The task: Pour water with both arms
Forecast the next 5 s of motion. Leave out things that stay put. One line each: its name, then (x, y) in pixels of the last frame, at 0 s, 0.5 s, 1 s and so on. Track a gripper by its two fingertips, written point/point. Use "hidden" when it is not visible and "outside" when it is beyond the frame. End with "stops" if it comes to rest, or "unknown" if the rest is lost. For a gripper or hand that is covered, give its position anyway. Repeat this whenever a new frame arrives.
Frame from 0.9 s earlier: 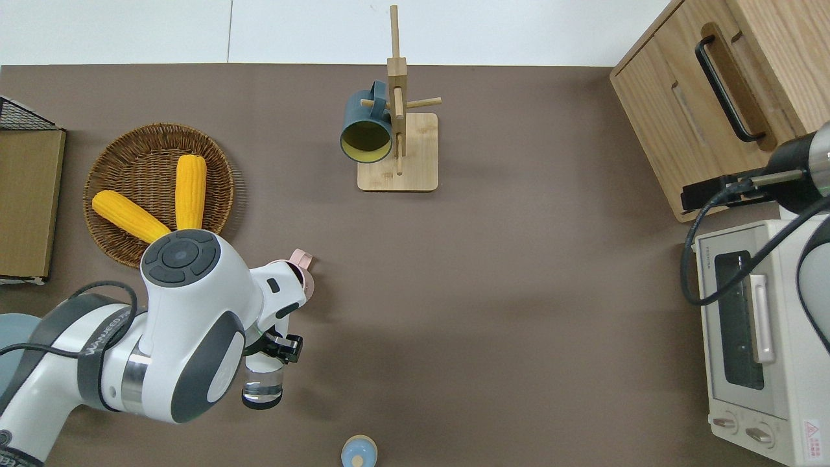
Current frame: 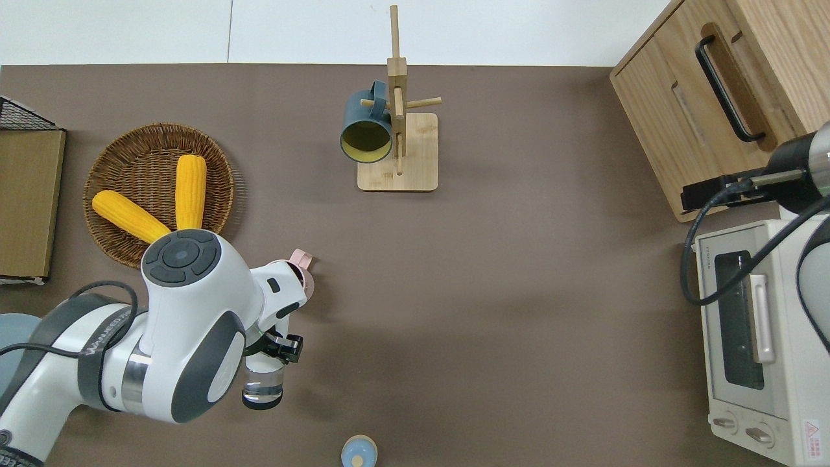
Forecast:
clear glass cup: (263, 381) (270, 377) (262, 381) (238, 369) (178, 325) (103, 281) hidden hidden hidden hidden hidden
left gripper: (287, 366)/(243, 367) (293, 362)/(250, 364) (284, 366)/(241, 370) (257, 351)/(217, 361) (190, 305)/(159, 327) (104, 258)/(83, 293) outside outside outside outside outside

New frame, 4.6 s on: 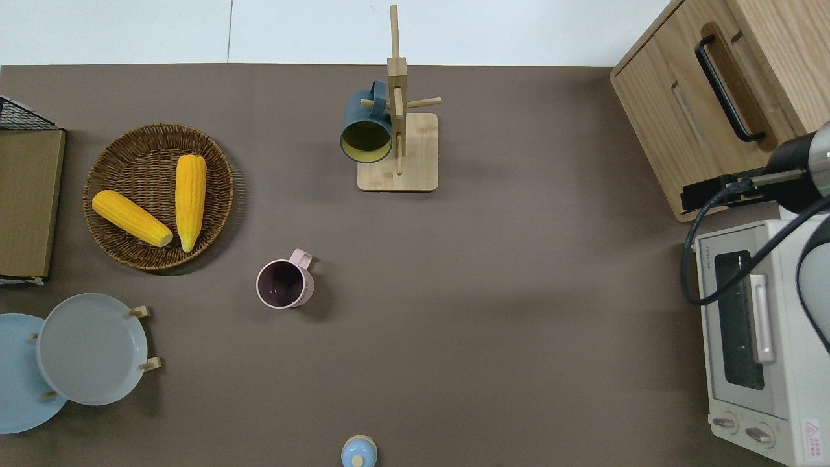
left gripper: outside outside outside outside outside outside outside outside outside (75, 227)/(75, 246) (144, 226)/(144, 245)

